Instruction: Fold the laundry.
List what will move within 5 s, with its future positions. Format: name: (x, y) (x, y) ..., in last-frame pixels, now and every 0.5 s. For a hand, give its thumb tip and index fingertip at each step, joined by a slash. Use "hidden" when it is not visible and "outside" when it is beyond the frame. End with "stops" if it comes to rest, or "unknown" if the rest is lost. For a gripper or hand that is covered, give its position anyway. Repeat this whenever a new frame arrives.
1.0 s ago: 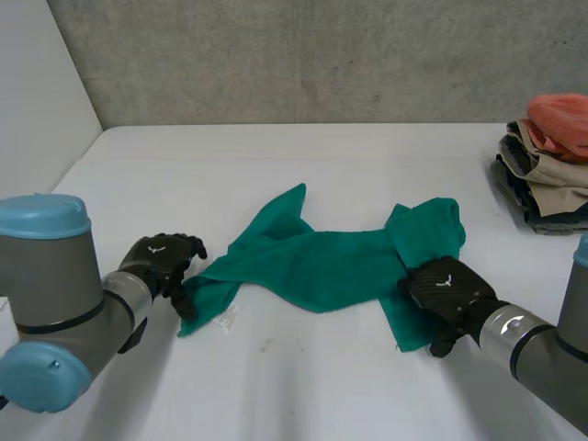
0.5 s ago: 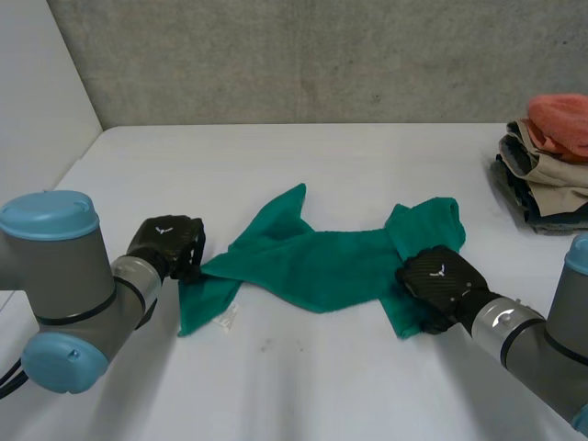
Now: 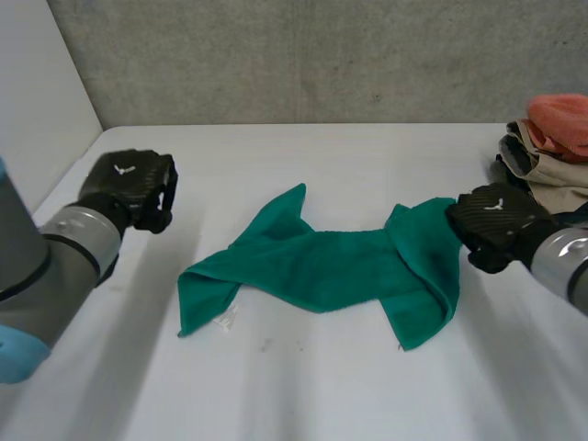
green towel: (333, 266) (333, 266) (333, 266) (327, 256) (333, 197) (319, 110) (310, 207) (316, 231) (313, 225) (312, 221) (317, 255)
left robot hand: (163, 225)/(168, 209) (197, 292)/(211, 232) (202, 289)/(215, 236) (202, 285)/(208, 266) (150, 216)/(155, 193) outside (175, 240)/(185, 217) (172, 260)/(184, 235) (167, 273)/(177, 242) (148, 289)/(158, 253) (143, 289)/(157, 263)
right robot hand: (472, 259)/(454, 230) (436, 350)/(398, 291) (428, 320)/(403, 283) (478, 253)/(463, 225) (551, 202)/(538, 167) outside (468, 226)/(457, 200) (466, 293)/(447, 257) (472, 280)/(454, 255) (495, 266)/(489, 247) (514, 288)/(496, 263)

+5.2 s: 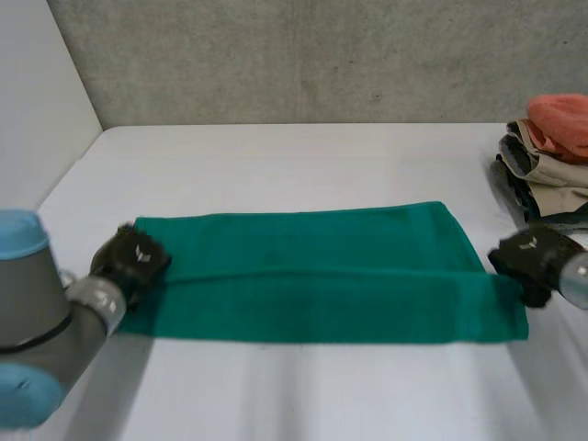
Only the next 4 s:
green towel: (320, 276) (306, 249) (300, 252) (300, 252) (351, 263) (370, 269) (341, 267) (313, 266) (296, 266)
left robot hand: (152, 289)/(165, 269) (179, 220)/(187, 197) (165, 209)/(181, 169) (127, 244)/(146, 172) (127, 249)/(147, 175) (138, 251)/(157, 178) (164, 249)/(179, 183) (189, 247)/(202, 187) (205, 246)/(215, 190)
right robot hand: (524, 297)/(499, 268) (479, 218)/(465, 185) (465, 223)/(449, 163) (472, 285)/(459, 252) (530, 261)/(506, 232) (541, 254)/(511, 226) (481, 275)/(452, 239) (420, 295)/(393, 251) (384, 308)/(357, 259)

